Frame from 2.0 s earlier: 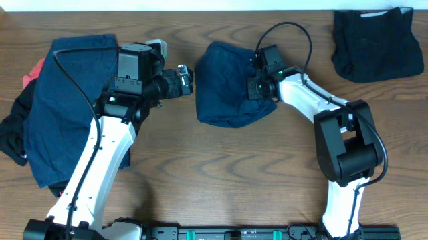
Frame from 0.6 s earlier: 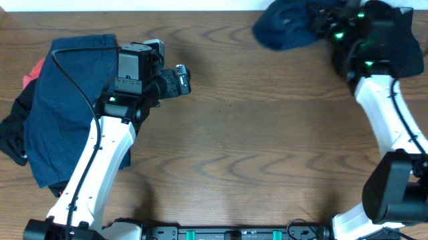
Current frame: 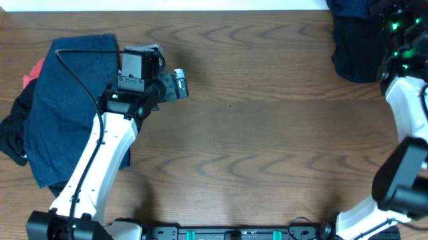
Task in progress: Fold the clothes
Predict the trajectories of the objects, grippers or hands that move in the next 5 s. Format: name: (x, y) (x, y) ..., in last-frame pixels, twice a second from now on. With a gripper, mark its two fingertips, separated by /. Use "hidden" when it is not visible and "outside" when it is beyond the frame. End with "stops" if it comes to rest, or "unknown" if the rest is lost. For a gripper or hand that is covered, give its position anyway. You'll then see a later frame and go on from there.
folded navy shorts: (361, 3) (371, 13) (376, 22) (377, 28) (377, 41) (377, 47) stops
robot's left gripper: (153, 83)/(185, 78) (154, 85)/(186, 80) (154, 83)/(186, 79) (154, 83)/(186, 79) (154, 83)/(186, 79) (154, 83)/(186, 79) (156, 86)/(187, 82) (158, 92)/(188, 88) stops
robot's right gripper: outside (394, 7)/(394, 7) (384, 15)/(391, 20) (380, 18)/(389, 27) (384, 25)/(393, 43) (386, 14)/(425, 14) (382, 18)/(418, 16) (368, 40)/(396, 43) (377, 25)/(407, 25) outside (360, 19)/(387, 21)

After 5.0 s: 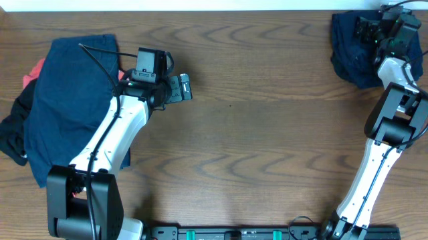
robot's right gripper: (360, 19)/(387, 21) outside/(403, 1) (396, 11)/outside (384, 38)/(419, 51) (396, 65)/outside (395, 85)/outside (394, 88)/outside (384, 64)/outside (340, 109)/(383, 111) (319, 134)/(356, 133) (319, 134)/(356, 135)

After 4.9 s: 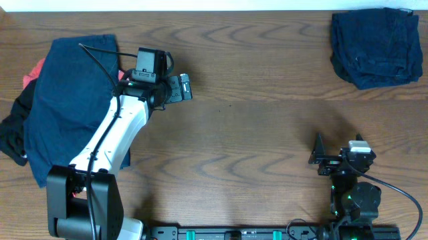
robot's left gripper: (158, 90)/(189, 86) (158, 90)/(189, 86) (158, 90)/(189, 86) (156, 90)/(186, 85) (151, 88)/(182, 84) (132, 82)/(170, 87) (106, 105)/(145, 104) (110, 129)/(147, 128) (113, 138)/(149, 136) stops

